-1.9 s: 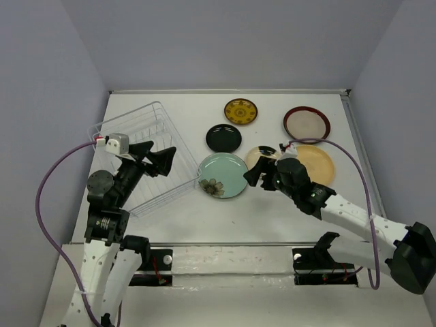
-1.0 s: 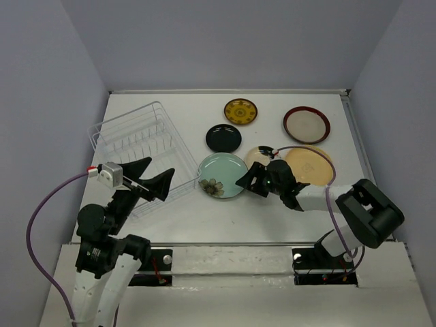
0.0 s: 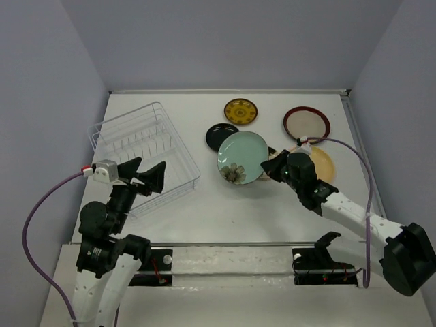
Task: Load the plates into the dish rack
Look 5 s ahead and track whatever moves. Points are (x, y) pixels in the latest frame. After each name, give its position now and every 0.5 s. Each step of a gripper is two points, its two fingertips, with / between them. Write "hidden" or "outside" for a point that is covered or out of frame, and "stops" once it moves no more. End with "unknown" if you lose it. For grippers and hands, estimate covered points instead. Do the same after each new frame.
green flower plate: (243, 158) (209, 105) (171, 105) (170, 105) (166, 110) (163, 114) (162, 126) stops
robot's left gripper: (140, 157)/(163, 161) (111, 158)/(134, 151) (109, 156)/(131, 148) (114, 156)/(135, 151) (114, 157)/(134, 153) (114, 157)/(134, 153) (114, 157)/(134, 153) (117, 156)/(138, 151) (125, 152)/(146, 148) (126, 151)/(149, 147) (128, 151)/(151, 147)
robot's right gripper: (262, 163)/(262, 163) (228, 103)/(228, 103) (187, 99)/(187, 99) (186, 101)/(187, 101) (183, 105)/(183, 105) (176, 113)/(177, 113) (171, 125)/(172, 125) (170, 132)/(186, 127) (238, 122)/(242, 123) (241, 132)/(249, 135) (234, 134)/(237, 136)

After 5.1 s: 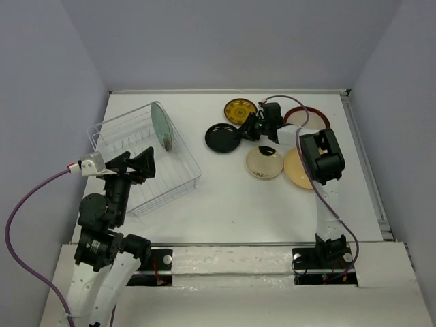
small black plate: (223, 138) (228, 138) (193, 90) hidden (154, 114) (155, 125) (154, 132) stops
robot's left gripper: (128, 151)/(150, 146) (128, 151)/(150, 146) (119, 153)/(142, 145) (100, 159)/(122, 147) (92, 163)/(114, 150) (94, 162)/(115, 150) (96, 162)/(117, 150) (96, 162)/(117, 150) (100, 159)/(122, 148) stops
robot's right gripper: (234, 135)/(236, 136) (243, 136)/(243, 136) (219, 85)/(219, 85) (174, 100)/(174, 100) (168, 108)/(168, 108) (167, 119)/(167, 119) (157, 132)/(164, 130) (157, 151)/(169, 145) (165, 146)/(184, 137) (155, 144)/(172, 135) (169, 135)/(181, 132)

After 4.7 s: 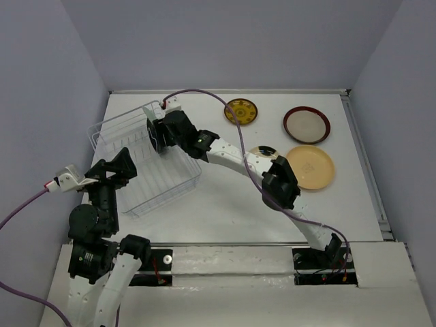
green flower plate: (157, 128) (161, 127) (162, 127) (169, 124) (185, 119) (195, 118) (188, 123) (184, 125) stops
small black plate: (155, 136) (156, 135) (156, 135) (163, 132) (178, 128) (187, 126) (181, 132) (178, 135) stops
yellow patterned plate: (240, 112) (240, 112) (240, 112) (240, 112) (240, 112) (240, 112) (240, 112) (240, 112) (240, 112) (240, 112) (250, 99)
white wire dish rack: (144, 158) (144, 158) (144, 158) (152, 155) (167, 149) (176, 148) (172, 155) (170, 158) stops
robot's left gripper: (103, 158)/(125, 147) (104, 157)/(126, 146) (105, 157)/(127, 146) (107, 156)/(129, 146) (108, 156)/(131, 146) (110, 155)/(132, 146) (110, 155)/(132, 146) (110, 155)/(132, 146) (112, 155)/(135, 146) stops
robot's right gripper: (160, 134)/(174, 129) (171, 136)/(185, 134) (188, 152)/(203, 148) (200, 161)/(200, 161) (221, 158)/(221, 158) (224, 159)/(224, 159) (223, 162)/(223, 162) (223, 152)/(235, 148) (259, 116)/(267, 121) (251, 115)/(257, 121) (254, 118)/(254, 118)

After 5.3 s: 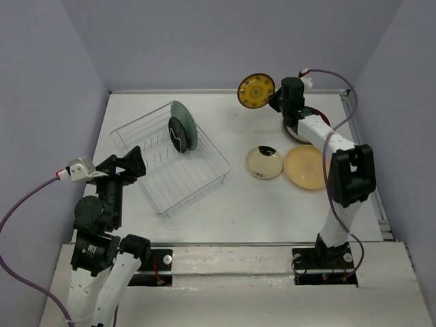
yellow patterned plate: (256, 91) (187, 96) (170, 119) (170, 118) (171, 131) hidden (172, 138) stops
robot's left gripper: (115, 154)/(137, 146) (111, 155)/(133, 145) (106, 158)/(128, 148) (103, 160)/(125, 149) (99, 163)/(120, 150) (100, 162)/(121, 150) (105, 159)/(127, 149) (112, 157)/(134, 148) stops
robot's right gripper: (268, 98)/(268, 98) (204, 97)/(204, 97) (180, 116)/(180, 116) (179, 117)/(179, 117) (178, 127)/(178, 127) (171, 134)/(182, 130) (254, 151)/(266, 153) (285, 175)/(294, 182) (271, 178)/(277, 183) (270, 174)/(273, 177) (271, 170)/(274, 174)

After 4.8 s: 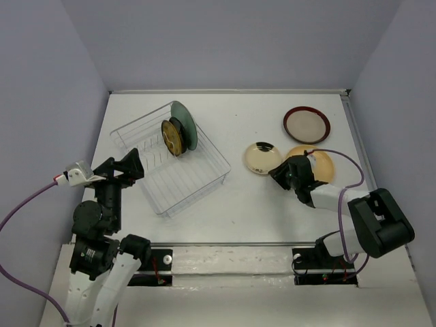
cream plate with dark patch: (262, 158) (257, 155) (227, 122) (189, 112) (161, 129) (163, 134) (164, 138) (165, 141) stops
robot's left gripper: (112, 156)/(135, 148) (112, 156)/(135, 148) (112, 156)/(135, 148) (106, 158)/(129, 148) (100, 162)/(122, 150) (100, 162)/(122, 150) (100, 162)/(122, 150) (101, 161)/(123, 150) (107, 159)/(129, 150) stops
robot's right gripper: (270, 171)/(274, 175) (269, 167)/(269, 167) (276, 128)/(276, 128) (198, 114)/(198, 114) (175, 128)/(175, 128) (177, 126)/(177, 126) (175, 130)/(175, 130) (172, 144)/(180, 141) (280, 141)/(289, 146) (339, 176)/(347, 189) (320, 180)/(327, 189)

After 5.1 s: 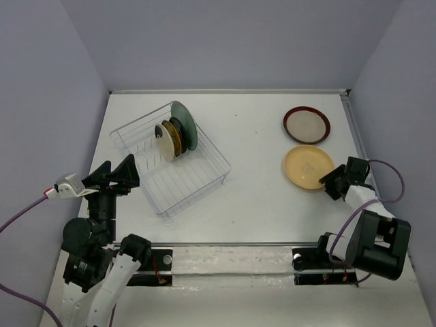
large pale orange plate: (309, 167) (299, 172) (233, 139) (174, 125) (163, 126) (165, 129) (166, 130) (167, 131) (166, 132) (173, 159) (177, 180)
robot's left gripper: (108, 160)/(130, 154) (107, 160)/(130, 153) (110, 156)/(133, 148) (110, 158)/(132, 146) (111, 158)/(133, 146) (114, 156)/(136, 145) (113, 156)/(136, 144) (113, 156)/(136, 144) (113, 156)/(136, 144) (116, 155)/(138, 144) (141, 151)/(163, 144)
robot's right gripper: (319, 181)/(325, 189) (313, 187)/(313, 187) (276, 151)/(276, 151) (198, 121)/(199, 121) (182, 123)/(182, 123) (182, 129)/(182, 129) (184, 129)/(184, 129) (181, 130)/(185, 130) (178, 135)/(187, 135) (172, 121)/(187, 119) (188, 157)/(201, 147)

